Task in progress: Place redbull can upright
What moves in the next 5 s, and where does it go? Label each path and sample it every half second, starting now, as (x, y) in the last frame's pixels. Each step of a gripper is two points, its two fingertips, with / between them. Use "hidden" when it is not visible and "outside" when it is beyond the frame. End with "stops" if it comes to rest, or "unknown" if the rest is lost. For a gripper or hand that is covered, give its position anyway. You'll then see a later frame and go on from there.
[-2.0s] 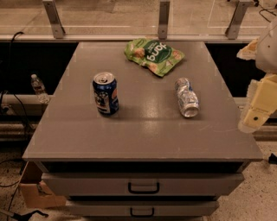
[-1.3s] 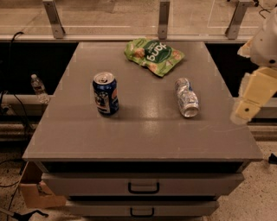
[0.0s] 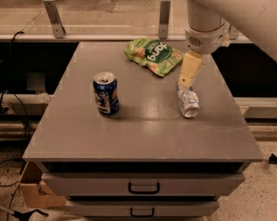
silver and blue Red Bull can: (187, 98) (187, 98) (187, 98) (187, 98) (187, 98) (187, 98) (187, 98) (187, 98) (187, 98) (189, 95) (196, 86)
robot gripper with yellow fingers: (183, 89)/(226, 45) (180, 86)/(228, 48) (178, 84)/(233, 59) (172, 85)/(235, 73) (163, 91)/(226, 82) (156, 95)/(218, 86) (151, 97)/(211, 87) (155, 98)/(209, 88) (165, 99)/(199, 90) (174, 95)/(194, 88) (180, 86)/(200, 78)

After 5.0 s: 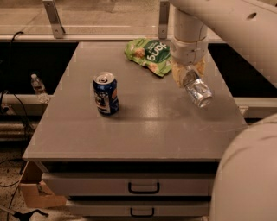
silver and blue Red Bull can: (196, 86) (199, 85) (197, 82) (195, 81) (190, 79) (181, 78) (172, 77) (168, 78) (165, 79) (165, 80) (165, 81)
robot gripper with yellow fingers: (180, 86)/(200, 78) (182, 83)/(199, 73) (182, 78)/(189, 66) (181, 76)/(187, 64) (177, 74)/(182, 62) (170, 74)/(174, 62) (162, 75)/(166, 63) (158, 76)/(164, 64) (158, 76)/(163, 64) (157, 77)/(163, 66) (158, 79)/(164, 67)

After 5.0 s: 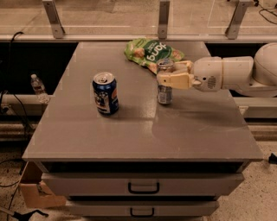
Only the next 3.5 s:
silver and blue Red Bull can: (165, 81) (166, 84) (166, 85) (166, 87) (164, 88) (162, 91) stops
robot gripper with yellow fingers: (158, 79)/(164, 67) (159, 82)/(166, 69) (159, 84)/(166, 71) (159, 85)/(165, 72) (157, 86)/(163, 73) (156, 91)/(161, 73) (158, 100)/(160, 69) (161, 102)/(166, 64)

